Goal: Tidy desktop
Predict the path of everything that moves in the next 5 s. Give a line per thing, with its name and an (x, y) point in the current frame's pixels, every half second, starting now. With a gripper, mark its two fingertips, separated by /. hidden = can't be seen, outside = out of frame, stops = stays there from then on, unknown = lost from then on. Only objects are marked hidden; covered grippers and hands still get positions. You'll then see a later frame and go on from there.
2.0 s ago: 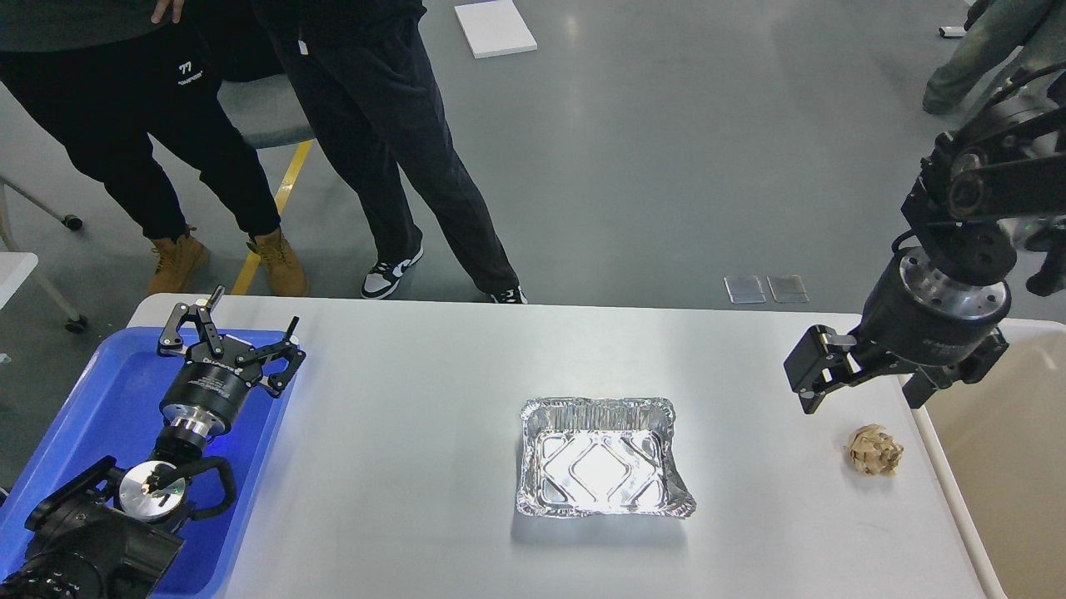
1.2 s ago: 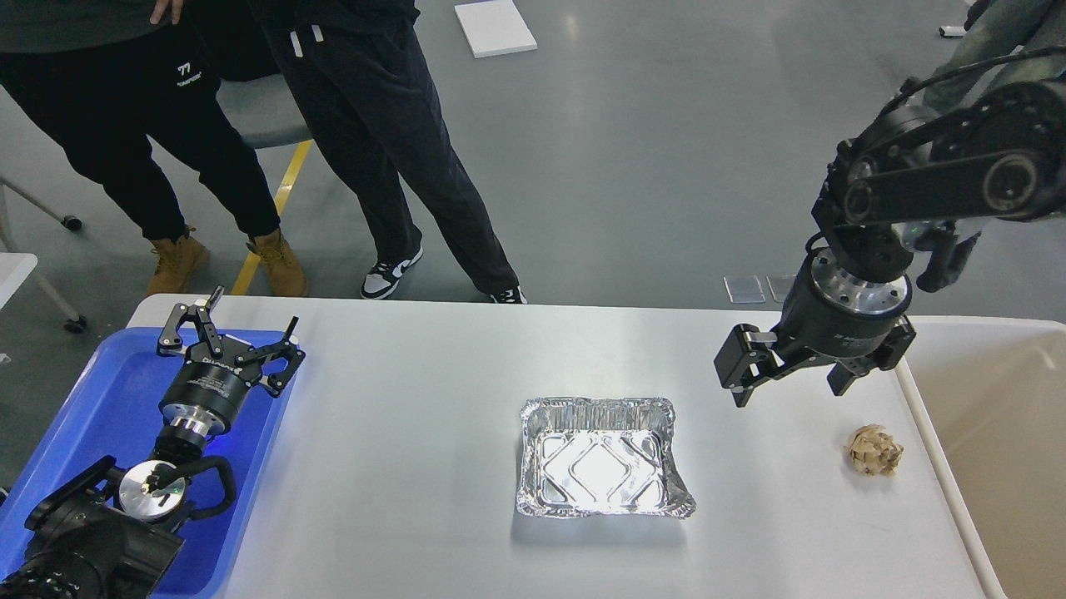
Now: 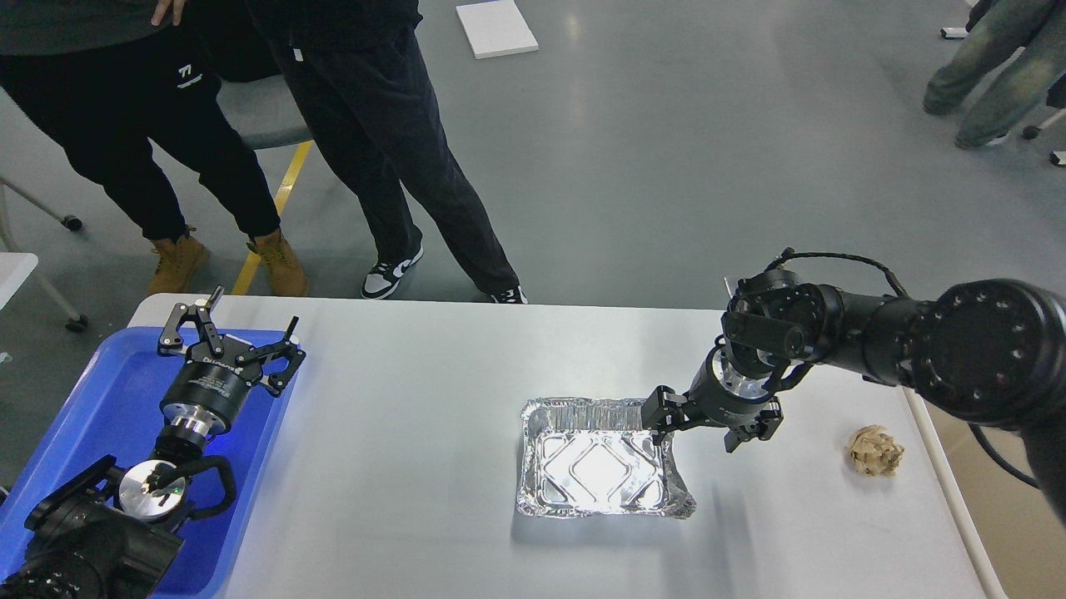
aluminum foil tray: (601, 458) (601, 458) (601, 456) (609, 455) (607, 441) (569, 390) (568, 316) (742, 199) (912, 158) (1043, 151) (1064, 259)
robot's right gripper: (646, 429)/(711, 438) (659, 440)/(721, 453) (648, 437)/(705, 451) (666, 454)/(678, 457) (666, 450)/(666, 450) (622, 403)/(622, 403) (645, 281)/(645, 281) (797, 155)/(797, 155) (1025, 143)/(1025, 143) outside outside

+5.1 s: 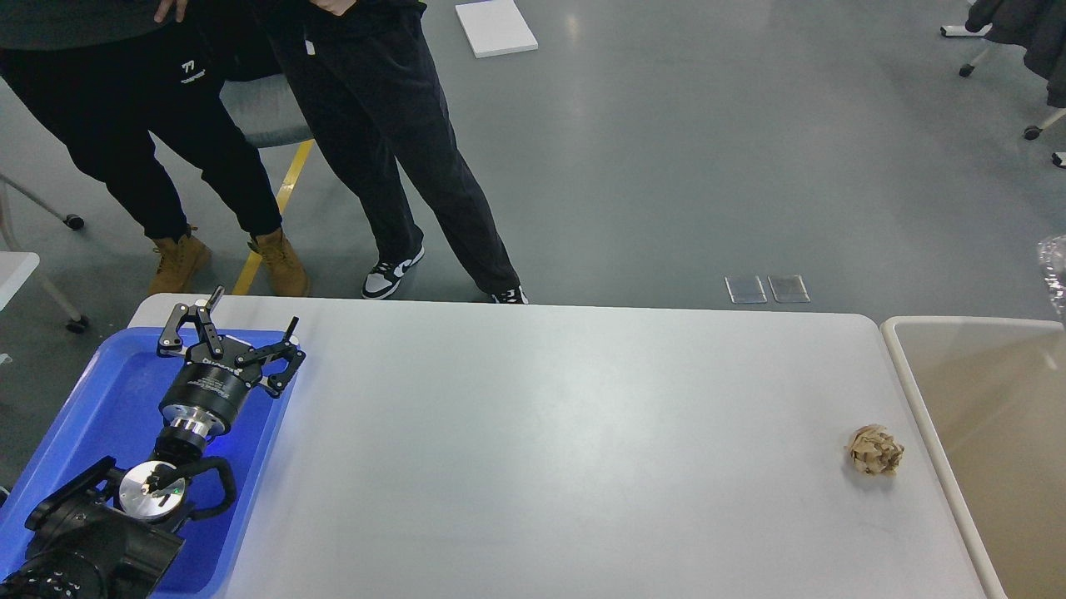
aluminum foil tray: (1064, 283) (1064, 406) (1044, 433) hidden hidden hidden hidden hidden hidden hidden hidden
robot's right gripper: outside outside outside outside outside (1010, 199)/(1052, 259) (895, 119)/(962, 159) (848, 119)/(932, 135) (788, 203)/(870, 203) (745, 262)/(826, 245) (785, 304)/(870, 286)

